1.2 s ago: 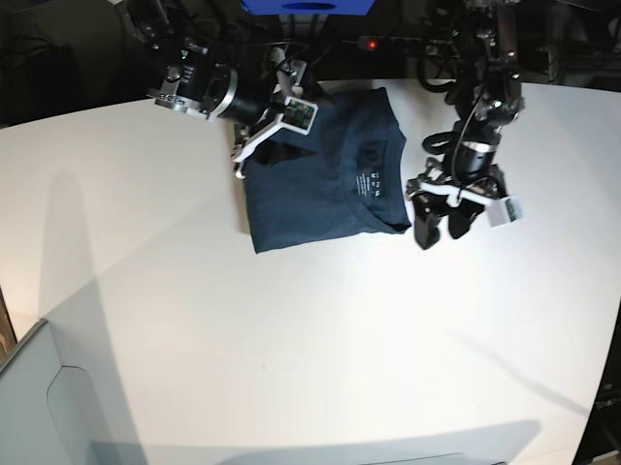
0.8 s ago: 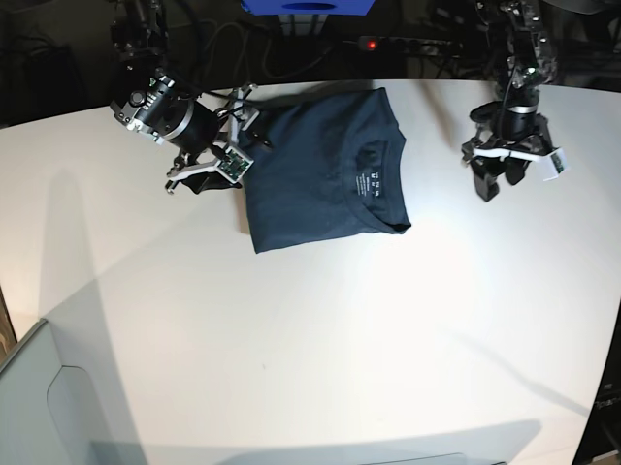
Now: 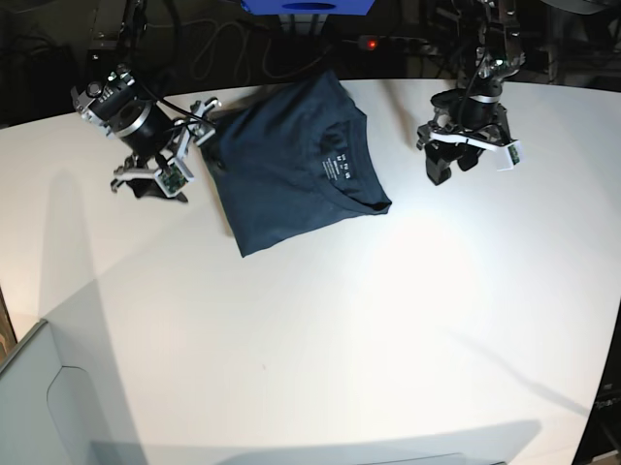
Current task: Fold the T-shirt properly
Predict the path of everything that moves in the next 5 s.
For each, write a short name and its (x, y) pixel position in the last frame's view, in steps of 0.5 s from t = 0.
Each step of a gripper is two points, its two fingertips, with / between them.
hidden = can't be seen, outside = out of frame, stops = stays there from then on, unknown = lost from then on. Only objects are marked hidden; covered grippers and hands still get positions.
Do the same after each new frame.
dark blue T-shirt: (291, 166) (287, 167) (283, 169) (283, 169) (285, 175) (286, 181) (272, 184) (249, 184) (231, 184) stops
robot's left gripper: (476, 171)/(452, 183) (479, 161)/(454, 173) (462, 162)/(437, 174) (397, 169)/(374, 179) (378, 156)/(356, 165) (371, 180)/(367, 181) (345, 263)/(340, 261) (248, 258)/(248, 254) (239, 296)/(240, 264) (368, 364)/(350, 333) (506, 243)/(477, 231)
robot's right gripper: (209, 183)/(177, 204) (231, 221)/(201, 239) (191, 242)/(159, 255) (183, 218)/(150, 233) (184, 213)/(151, 228) (159, 220)/(124, 233) (120, 212)/(84, 220) (114, 183)/(78, 187) (117, 178)/(81, 182) (138, 190)/(123, 193) (161, 175)/(160, 175)

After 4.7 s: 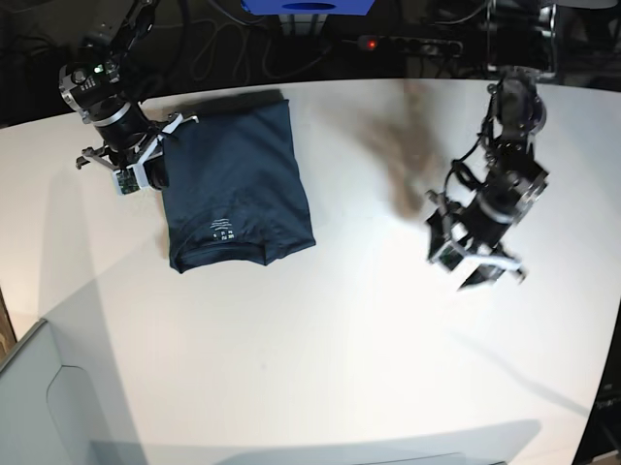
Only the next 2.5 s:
robot's left gripper: (467, 301)/(442, 280) (511, 223)/(481, 213) (501, 186)/(473, 176) (492, 144)/(492, 144) (463, 21)/(463, 21) (451, 40)/(451, 40)
robot's right gripper: (152, 192)/(151, 192) (162, 162)/(161, 162) (164, 146)/(163, 147) (146, 131)/(145, 131) (178, 42)/(178, 43) (217, 43)/(217, 43)

